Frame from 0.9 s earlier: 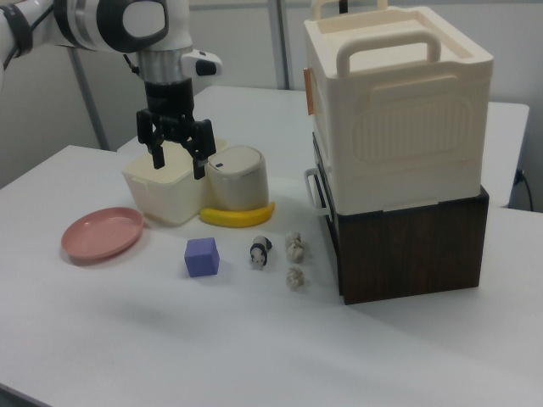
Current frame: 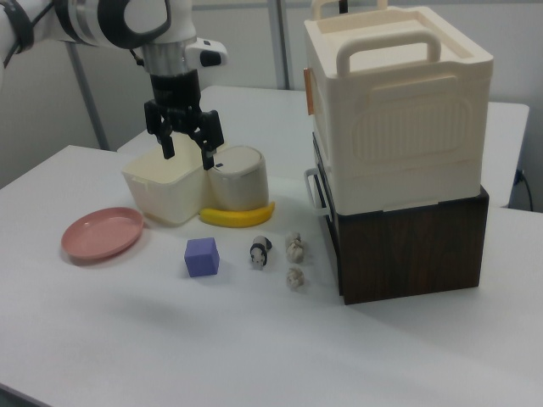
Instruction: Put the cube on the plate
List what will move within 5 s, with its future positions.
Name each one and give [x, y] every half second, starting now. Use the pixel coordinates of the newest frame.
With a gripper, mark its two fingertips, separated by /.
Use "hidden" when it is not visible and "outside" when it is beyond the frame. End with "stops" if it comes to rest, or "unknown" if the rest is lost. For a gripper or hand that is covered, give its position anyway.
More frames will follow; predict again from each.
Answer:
purple cube: [202, 257] [202, 257] [202, 257] [196, 254] [160, 237] [124, 220] [99, 213] [101, 224] stops
gripper: [210, 169]/[174, 159] [210, 193]/[175, 185] [220, 226]/[183, 222] [222, 248]/[186, 249] [213, 257]/[192, 258] [151, 233]/[134, 229] [104, 214]/[89, 205] [113, 205]/[94, 194] [171, 184]/[140, 180] [215, 184]/[179, 181] [220, 182]/[185, 180]

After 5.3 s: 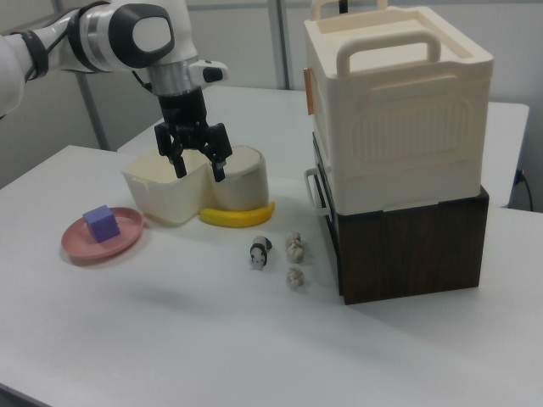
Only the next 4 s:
gripper: [221, 181]/[186, 178] [222, 181]/[186, 178] [223, 182]/[188, 179] [227, 183]/[192, 179] [234, 178]/[198, 174] stops

